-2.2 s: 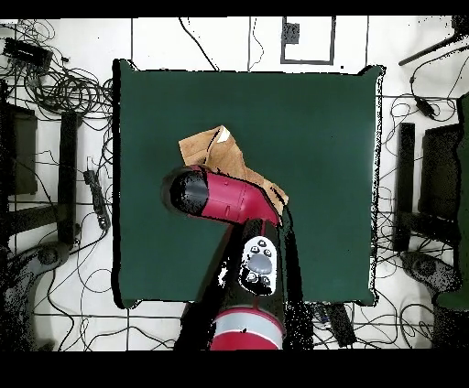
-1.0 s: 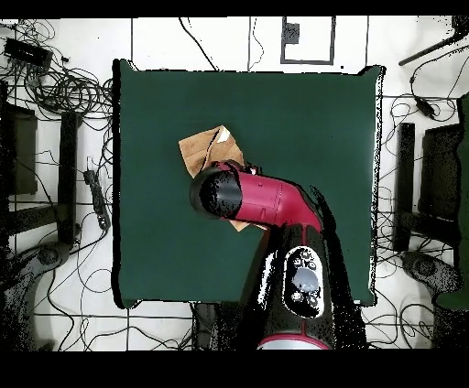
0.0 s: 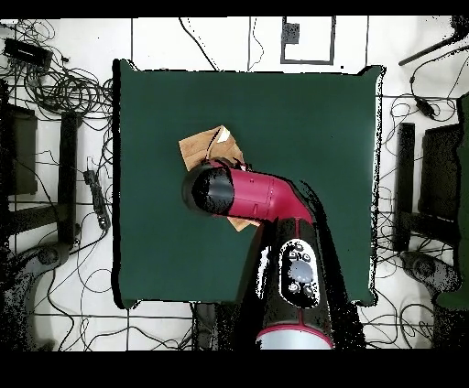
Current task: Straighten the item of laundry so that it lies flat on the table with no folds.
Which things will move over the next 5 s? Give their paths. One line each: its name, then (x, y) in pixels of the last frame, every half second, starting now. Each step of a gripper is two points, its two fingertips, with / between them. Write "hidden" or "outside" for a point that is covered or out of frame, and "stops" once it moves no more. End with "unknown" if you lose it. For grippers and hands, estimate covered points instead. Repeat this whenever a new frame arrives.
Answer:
gripper: (222, 165)/(238, 167) (215, 164)/(230, 166) (213, 163)/(229, 164) (212, 162)/(228, 164) (204, 162)/(219, 163) (200, 164)/(215, 165) (201, 166)/(216, 166) (202, 166)/(217, 166) (203, 163)/(218, 164) (203, 158)/(218, 159) (205, 162)/(219, 163)

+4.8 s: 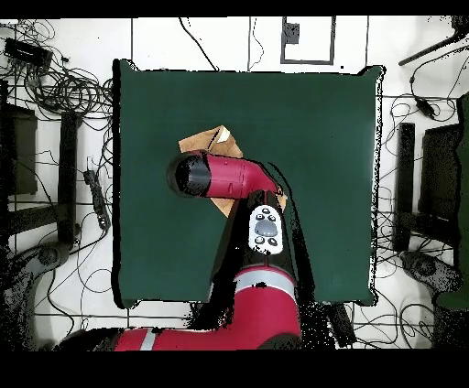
gripper: (204, 160)/(218, 161) (205, 163)/(219, 164) (205, 162)/(218, 162) (209, 162)/(209, 162) (208, 161)/(208, 161) (205, 158)/(205, 158) (205, 157)/(205, 157) (206, 155)/(206, 155) (208, 151)/(208, 151) (218, 147)/(218, 147) (234, 144)/(234, 144)

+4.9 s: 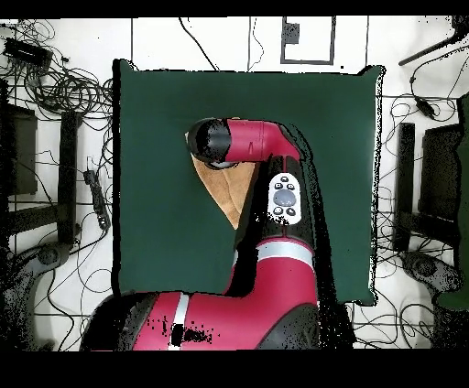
gripper: (231, 144)/(231, 144) (235, 142)/(235, 142) (232, 143)/(232, 143) (238, 143)/(238, 143) (245, 142)/(245, 142) (244, 141)/(244, 141) (249, 139)/(249, 139) (254, 135)/(254, 135) (251, 132)/(251, 132) (252, 132)/(252, 132) (255, 130)/(255, 130)

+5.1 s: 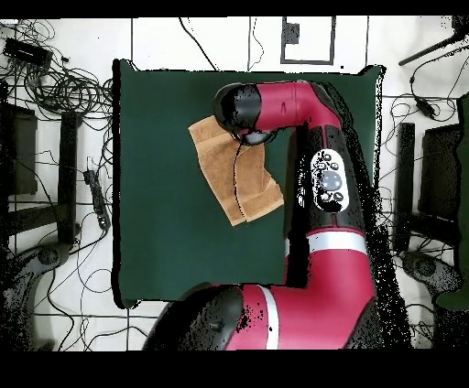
tan towel: (237, 163) (242, 156) (242, 154) (242, 153) (243, 153) (243, 153) (243, 153) (242, 153) (243, 153) (245, 152) (248, 150)
gripper: (257, 129)/(257, 129) (264, 118)/(264, 118) (264, 114)/(264, 114) (254, 117)/(254, 117) (256, 114)/(256, 114) (260, 115)/(260, 115) (254, 116)/(254, 116) (250, 114)/(250, 114) (255, 115)/(255, 115) (266, 115)/(266, 115) (275, 117)/(275, 117)

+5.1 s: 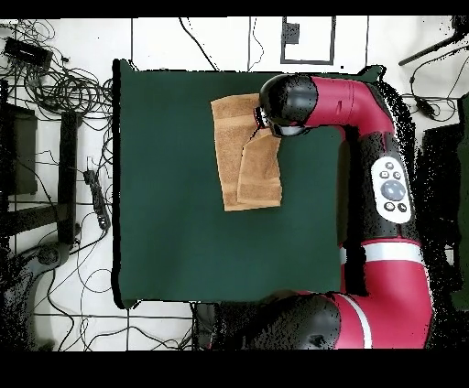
tan towel: (249, 150) (250, 150) (253, 149) (260, 148) (262, 148) (262, 148) (264, 148) (270, 147) (276, 147) (279, 147) (280, 147)
gripper: (276, 117)/(276, 117) (277, 117)/(277, 117) (286, 119)/(286, 119) (301, 122)/(301, 122) (305, 123)/(305, 123) (305, 123)/(305, 123) (308, 125)/(308, 125) (319, 130)/(319, 130) (330, 135)/(330, 135) (331, 142)/(331, 142) (332, 148)/(332, 148)

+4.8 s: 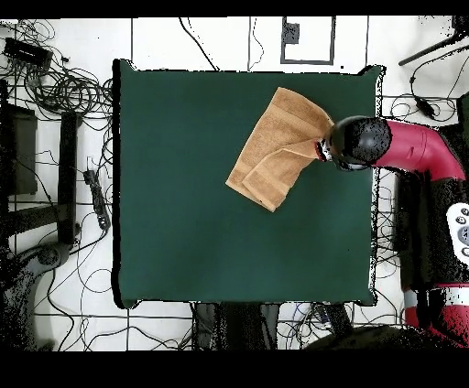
gripper: (331, 147)/(331, 147) (333, 149)/(333, 149) (333, 151)/(333, 151) (338, 152)/(338, 152) (338, 150)/(338, 150) (335, 148)/(335, 148) (333, 148)/(333, 148) (337, 150)/(337, 150) (337, 152)/(337, 152) (341, 152)/(341, 152) (346, 152)/(346, 152)

